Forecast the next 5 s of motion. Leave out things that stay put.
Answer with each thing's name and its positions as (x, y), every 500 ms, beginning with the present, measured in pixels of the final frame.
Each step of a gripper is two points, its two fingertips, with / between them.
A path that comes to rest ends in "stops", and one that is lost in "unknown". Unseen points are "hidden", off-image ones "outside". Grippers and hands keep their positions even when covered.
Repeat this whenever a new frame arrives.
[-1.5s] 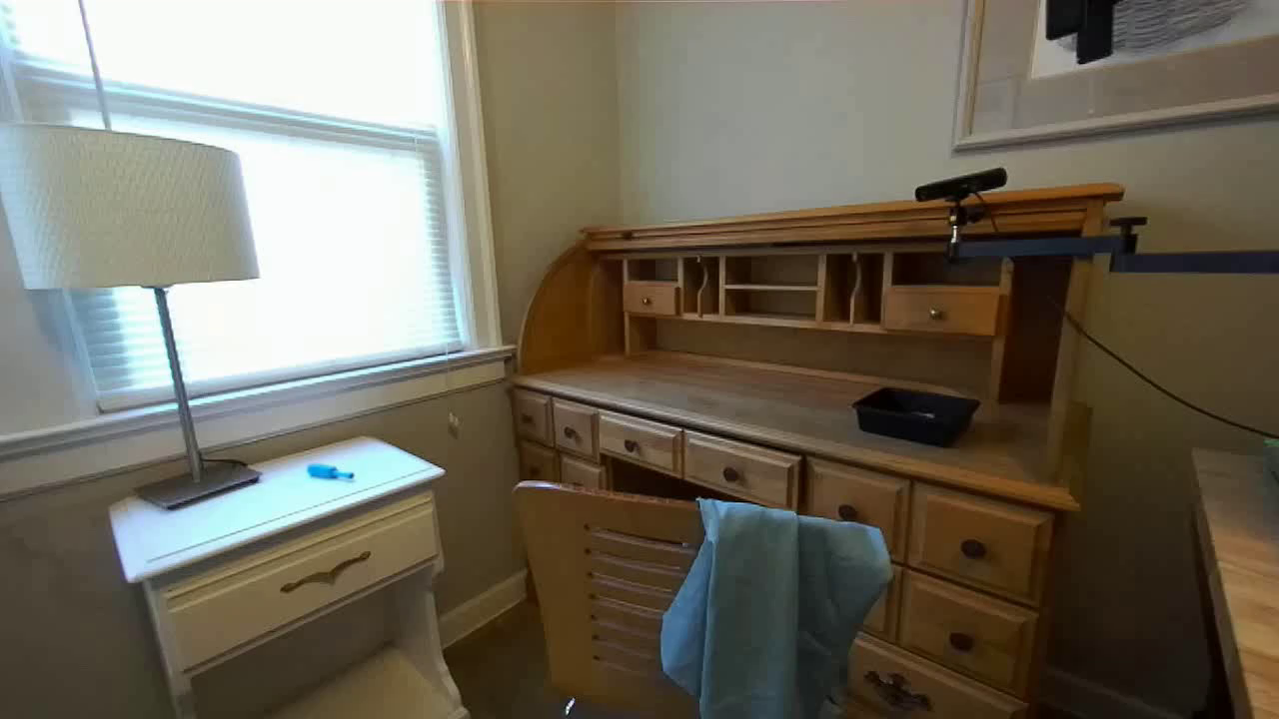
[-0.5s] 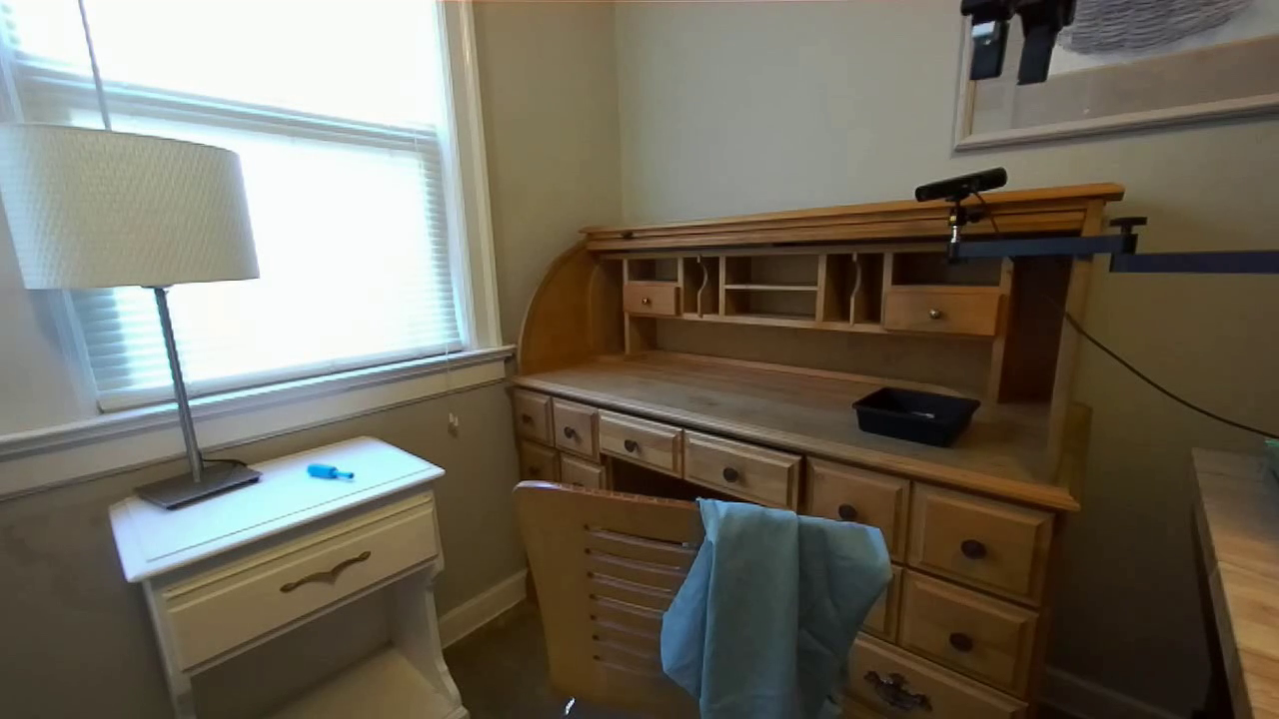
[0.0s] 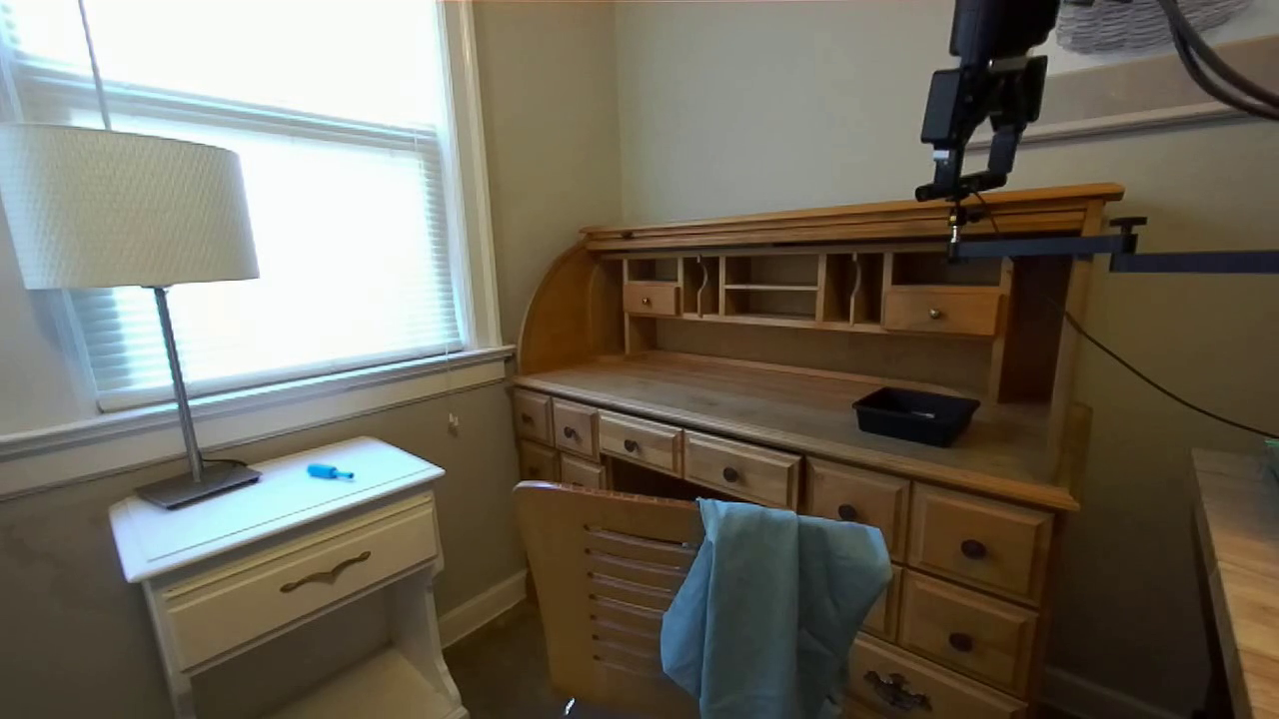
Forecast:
gripper: (993, 174)/(943, 190) (983, 244)/(930, 263) (954, 260)/(904, 280) (943, 274)/(893, 299) (895, 327)/(854, 362) (849, 371)/(819, 410) (844, 375)/(815, 414) (838, 395)/(808, 439) (845, 437)/(816, 484) (859, 452)/(832, 500) (842, 455)/(818, 502)

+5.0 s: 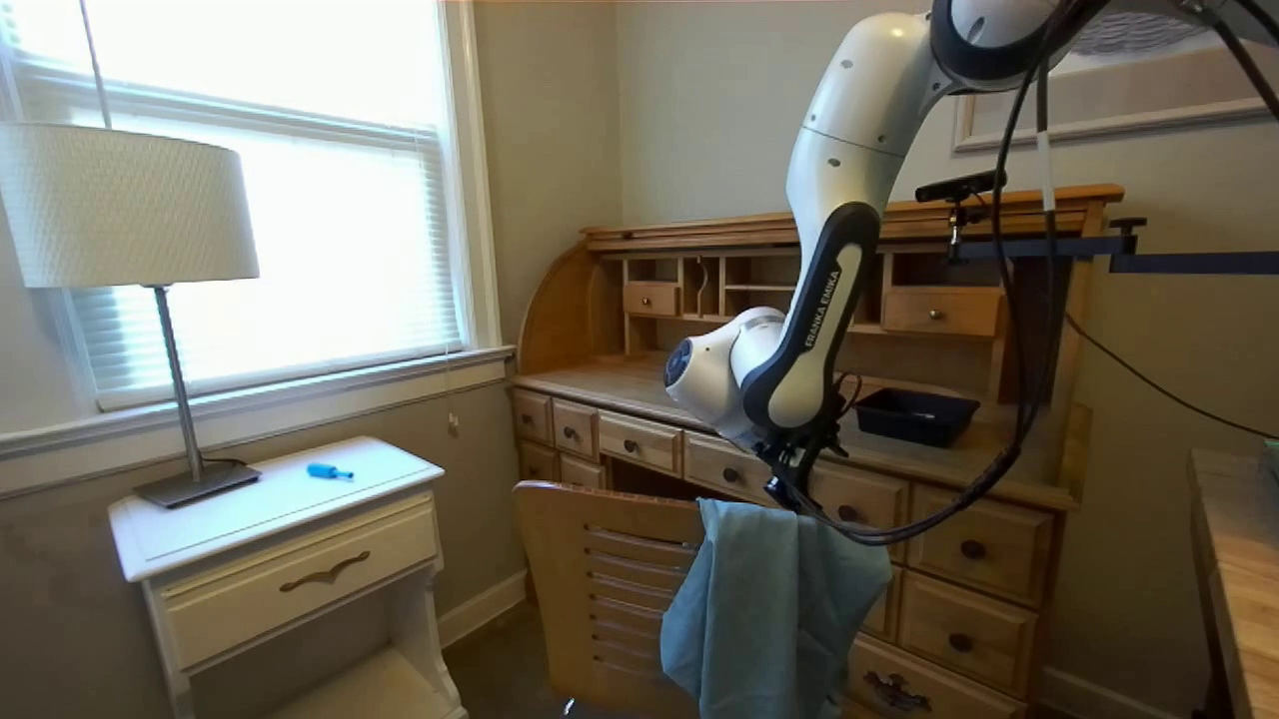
gripper: (842, 455)/(818, 502) (827, 488)/(810, 537) (831, 488)/(821, 539) (831, 484)/(821, 535) (838, 484)/(829, 535) (849, 487)/(832, 534) (852, 489)/(824, 528) (857, 495)/(828, 533) (854, 493)/(829, 524) (849, 502)/(838, 515) (846, 503)/(836, 516)

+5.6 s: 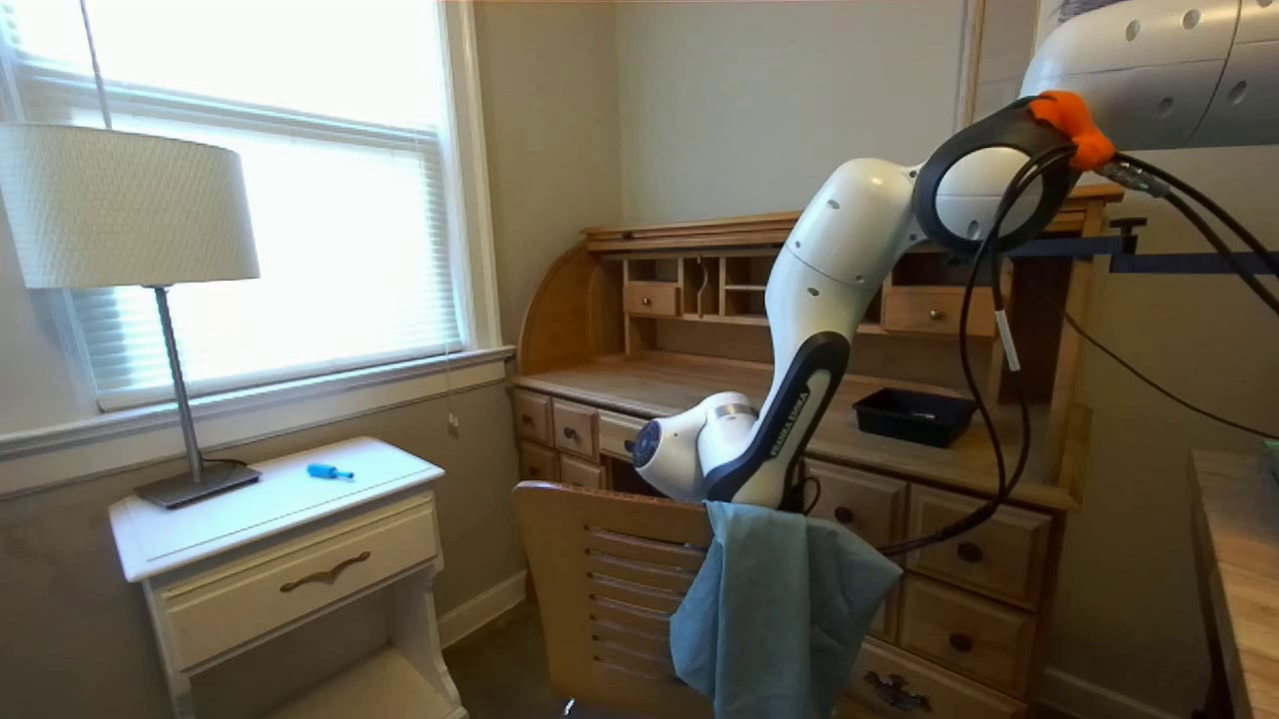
gripper: (801, 532)/(789, 545) (802, 528)/(779, 547) (837, 490)/(804, 524) (854, 492)/(823, 529) (865, 495)/(835, 533) (854, 493)/(824, 531) (849, 492)/(821, 532) (851, 503)/(836, 526) (850, 507)/(841, 521) (849, 507)/(840, 522) (838, 504)/(828, 518)

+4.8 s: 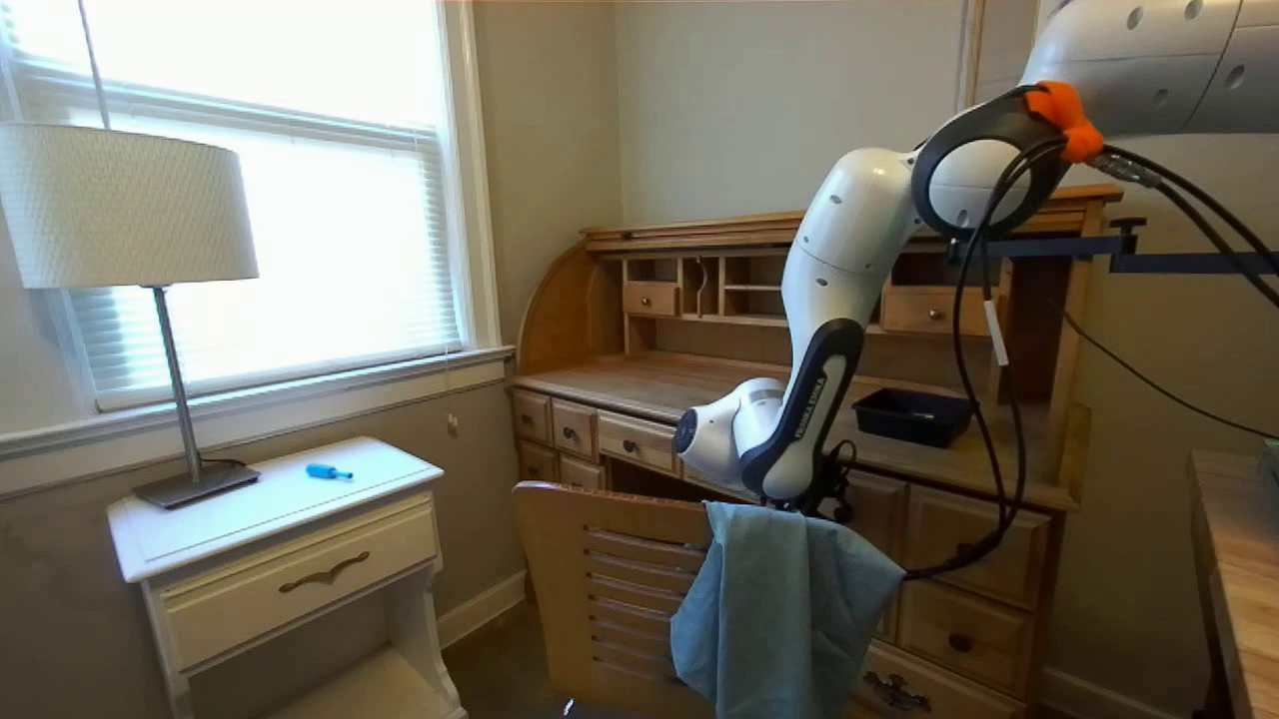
gripper: (847, 507)/(838, 521) (780, 533)/(768, 547) (787, 532)/(762, 553) (851, 498)/(815, 532) (852, 500)/(817, 537) (847, 512)/(808, 539) (850, 499)/(810, 519) (854, 504)/(817, 522) (856, 511)/(835, 522) (856, 512)/(841, 521) (848, 519)/(833, 530)

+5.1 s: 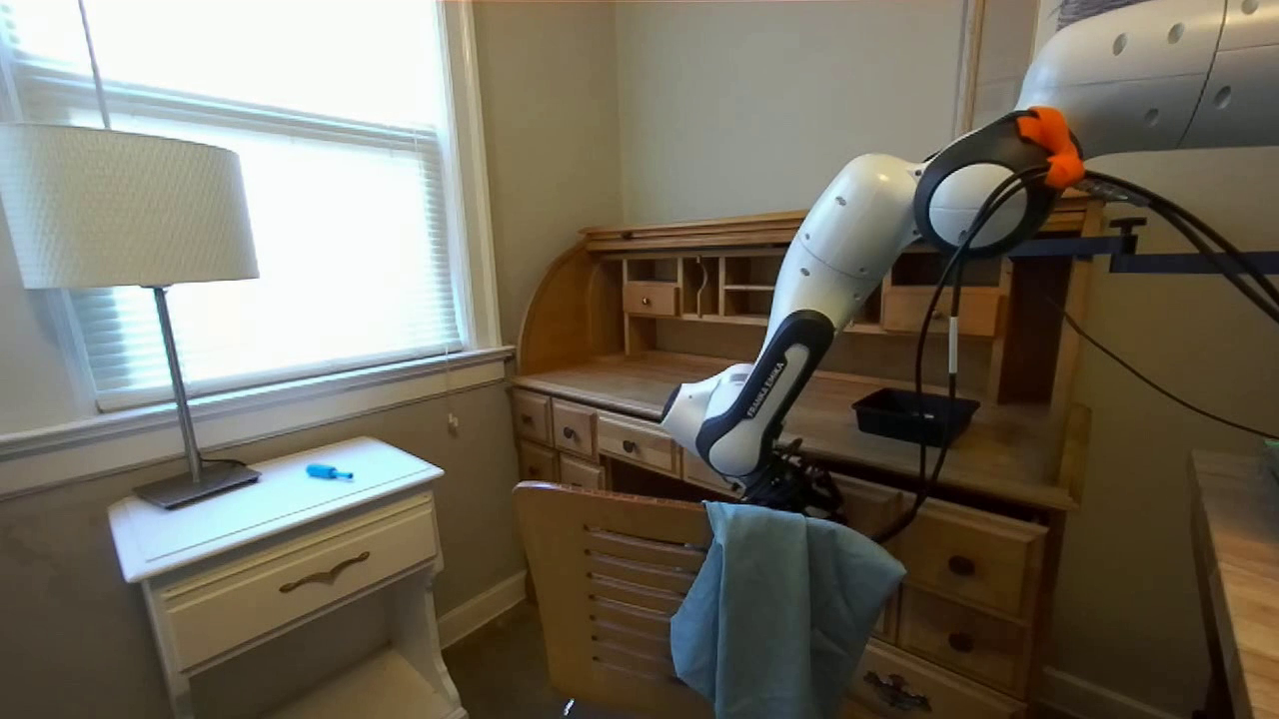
gripper: (845, 521)/(830, 532) (841, 525)/(826, 536) (832, 531)/(818, 543) (794, 550)/(778, 562) (753, 553)/(718, 572) (789, 522)/(744, 543) (820, 521)/(777, 543) (843, 526)/(803, 547) (844, 543)/(824, 552) (840, 557)/(838, 558) (833, 560)/(831, 561)

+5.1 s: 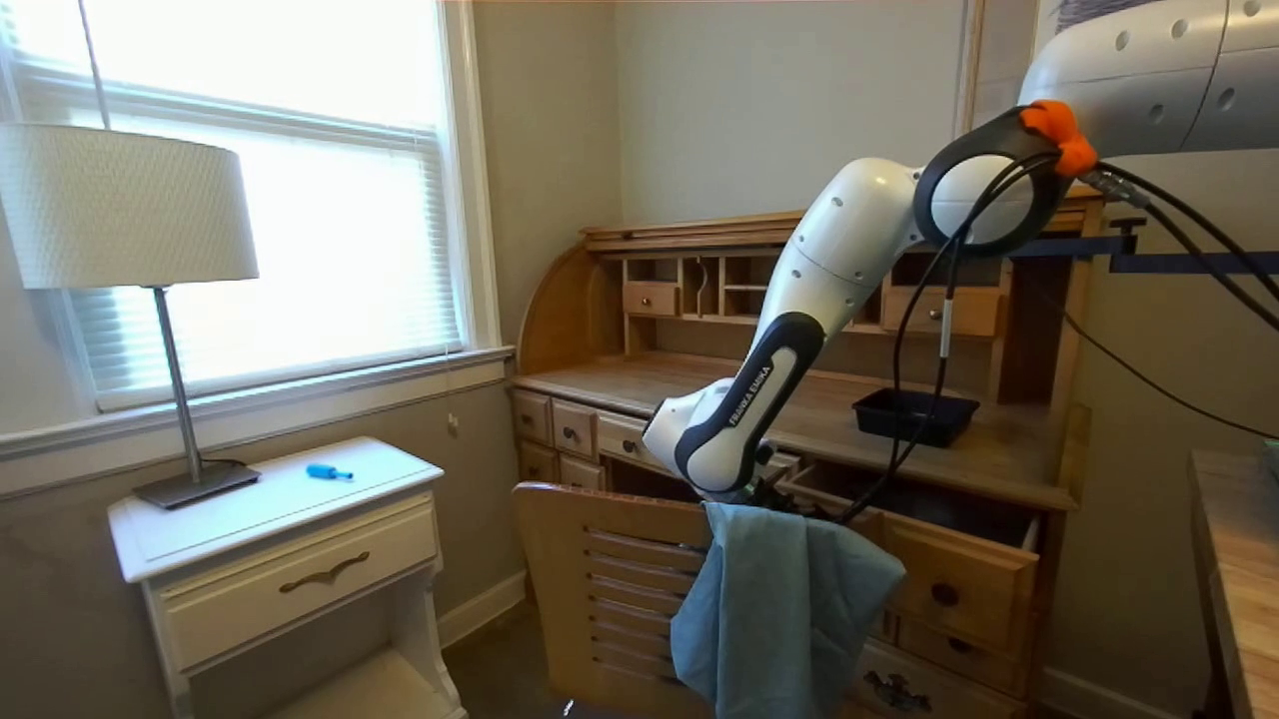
gripper: (830, 563)/(829, 564) (828, 561)/(819, 567) (819, 543)/(787, 563) (822, 533)/(781, 559) (822, 542)/(802, 555) (820, 542)/(804, 554) (813, 541)/(798, 553) (767, 546)/(748, 556) (790, 514)/(755, 534) (803, 483)/(755, 502) (843, 450)/(793, 472)

